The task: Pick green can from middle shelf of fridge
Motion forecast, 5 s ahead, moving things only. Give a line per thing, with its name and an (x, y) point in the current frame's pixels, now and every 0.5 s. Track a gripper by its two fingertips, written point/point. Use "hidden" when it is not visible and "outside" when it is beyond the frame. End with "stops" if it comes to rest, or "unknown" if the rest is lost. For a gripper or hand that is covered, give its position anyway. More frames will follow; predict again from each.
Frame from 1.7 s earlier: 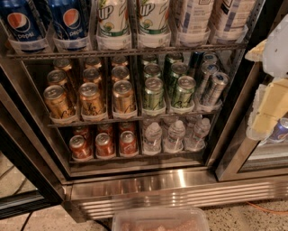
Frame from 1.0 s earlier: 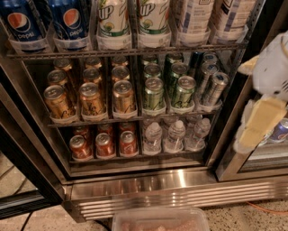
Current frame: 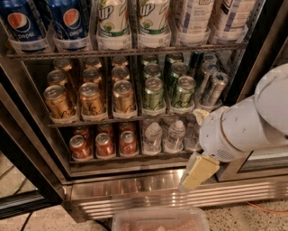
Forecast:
robot gripper: (183, 189)/(194, 111) (180, 191)/(193, 113) (169, 189)/(191, 117) (156, 180)/(191, 117) (147, 161)/(194, 108) (142, 147)/(194, 103) (137, 142)/(192, 101) (133, 139)/(189, 99) (132, 133)/(184, 100) (135, 126)/(179, 102) (141, 119)/(172, 103)

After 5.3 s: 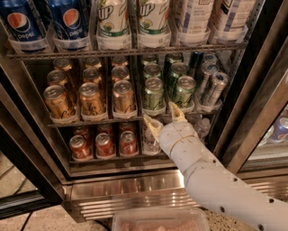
robot gripper: (144, 115)/(170, 102) (141, 117)/(172, 101) (139, 118)/(174, 100) (140, 113)/(172, 97) (140, 108)/(171, 94) (140, 104)/(169, 92) (140, 102)/(169, 92) (138, 99)/(166, 90) (137, 97)/(166, 88) stops

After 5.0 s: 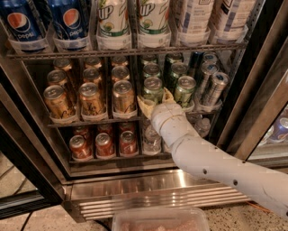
green can: (153, 94) (151, 93) (151, 92) (152, 91) (152, 91) (152, 90) (151, 89) (149, 89) (144, 90) (149, 97) (158, 97)
green can: (152, 80) (151, 80) (151, 80) (151, 80) (151, 80) (151, 80) (151, 81) (151, 84) (154, 92) (155, 94) (155, 94)
green can: (149, 69) (149, 69) (149, 69) (149, 69) (149, 69) (149, 69) (149, 69) (149, 72) (152, 78) stops
robot gripper: (138, 96)/(164, 88) (137, 94)/(163, 87) (137, 93)/(164, 85) (137, 91)/(164, 85) (137, 91)/(164, 84) (137, 90)/(164, 83) (136, 90)/(164, 83) (133, 89)/(161, 82) (127, 94)/(158, 84) (131, 101)/(163, 91) (140, 100)/(173, 92)

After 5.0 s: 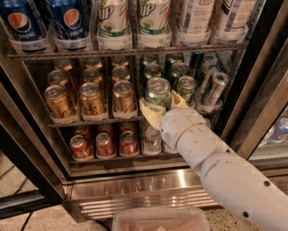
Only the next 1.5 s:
green can: (158, 97) (152, 106) (149, 109) (149, 113)
robot gripper: (140, 100)/(173, 92) (133, 110)/(167, 100) (130, 113)/(164, 103) (130, 119)/(165, 108)

